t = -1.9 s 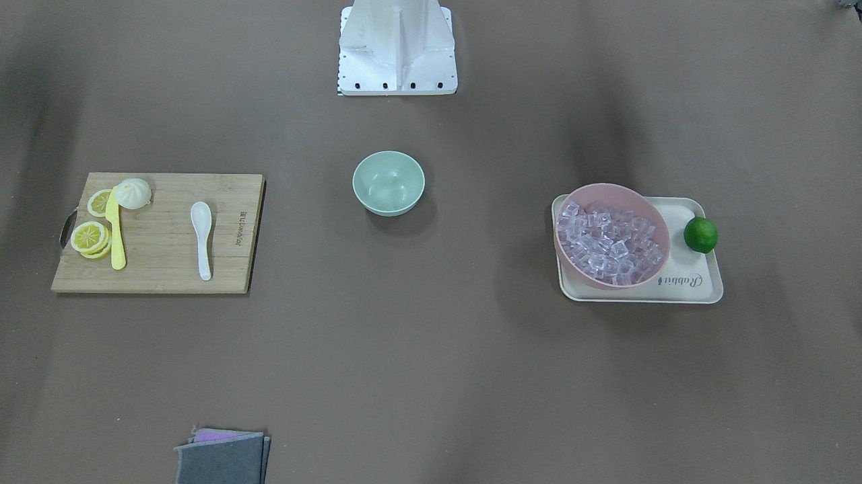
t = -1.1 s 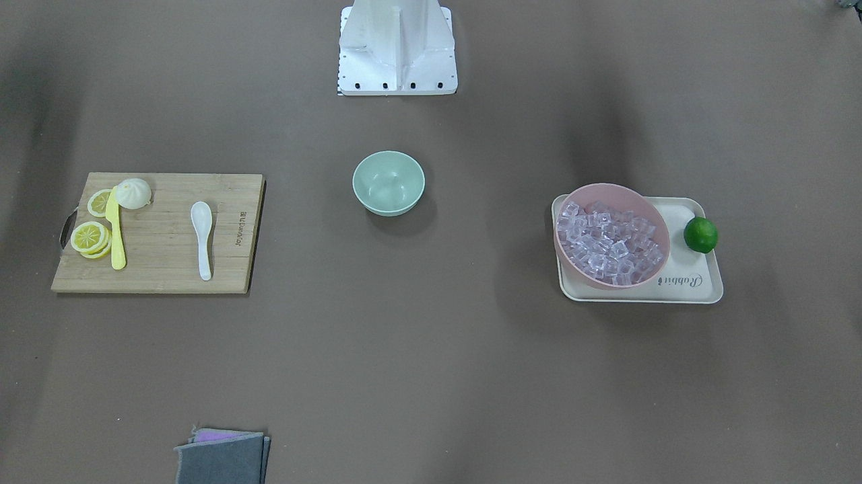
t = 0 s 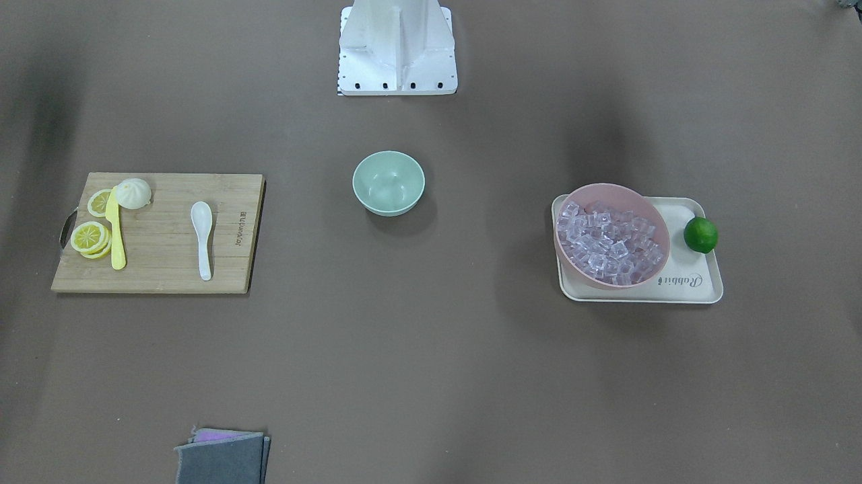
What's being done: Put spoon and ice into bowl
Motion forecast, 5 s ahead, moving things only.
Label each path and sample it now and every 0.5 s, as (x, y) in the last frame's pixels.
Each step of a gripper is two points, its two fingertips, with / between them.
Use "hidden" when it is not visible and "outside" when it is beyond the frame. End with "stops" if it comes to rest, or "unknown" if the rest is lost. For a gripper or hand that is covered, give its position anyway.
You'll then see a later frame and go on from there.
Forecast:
robot's left gripper: outside outside (847, 213)/(792, 191) (739, 228)/(691, 206) (669, 239)/(622, 223) (640, 244)/(595, 233) (632, 247)/(594, 238) (630, 248)/(595, 240) (627, 253)/(593, 245) (619, 254)/(597, 248) (614, 252)/(601, 249)
robot's right gripper: outside outside outside (49, 205)/outside (99, 217)/(42, 223) (116, 220)/(60, 226) stops

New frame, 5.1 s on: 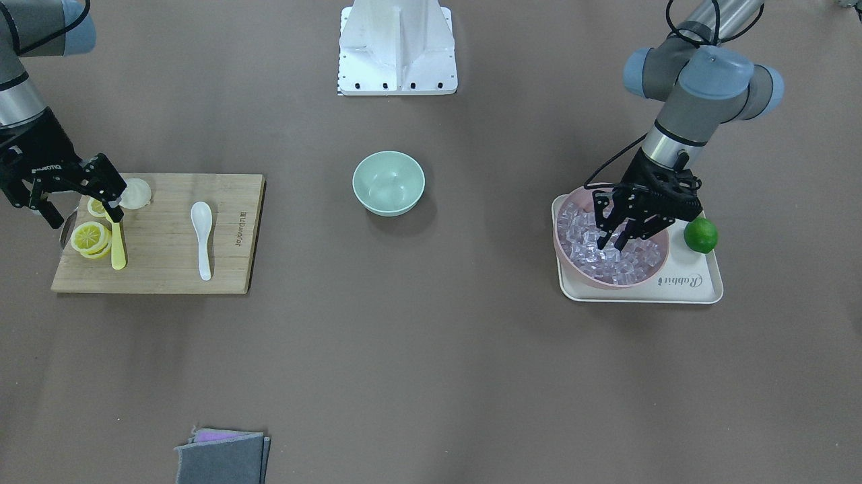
clear ice cube: (610, 250) (602, 240) (573, 226) (504, 201) (434, 176) (398, 180) (391, 190) stops
robot's left gripper: (613, 251)/(600, 247) (610, 244)/(597, 240) (589, 225)/(576, 220) (508, 198)/(496, 193) (426, 163)/(414, 158) (403, 168)/(392, 163) (415, 166)/(381, 151) (491, 174)/(441, 158) (709, 203)/(650, 186) outside/(816, 190) outside/(832, 188)
robot's right gripper: (119, 220)/(63, 226) (119, 221)/(62, 227) (120, 220)/(64, 226) (120, 220)/(64, 226) (121, 220)/(65, 226) (124, 219)/(68, 226) (126, 220)/(70, 227) (141, 222)/(85, 227) (184, 223)/(131, 229) (225, 239)/(176, 245) (227, 246)/(188, 251)

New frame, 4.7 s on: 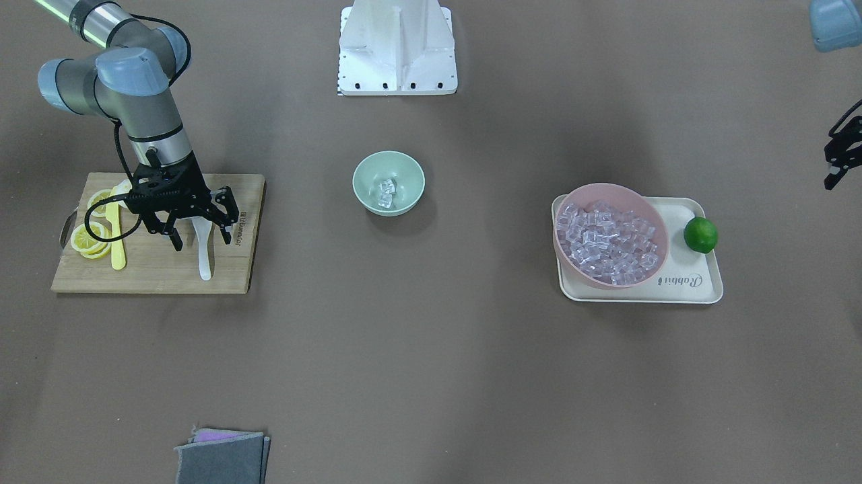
white spoon: (202, 235) (213, 237) (225, 238) (264, 228) (317, 209) (348, 195) (368, 190) stops
robot's left gripper: outside/(830, 188) outside/(832, 188) outside/(831, 189) outside/(831, 191) outside/(830, 193) outside/(830, 194) outside/(830, 195) outside/(831, 195) outside/(847, 176) outside outside
robot's right gripper: (229, 243)/(182, 249) (223, 248)/(194, 252) (221, 249)/(217, 250) (257, 243)/(254, 243) (343, 205)/(339, 205) (370, 190)/(367, 189) (378, 195)/(353, 191) (372, 200)/(321, 196) (286, 225)/(227, 229) (139, 231)/(71, 246) outside

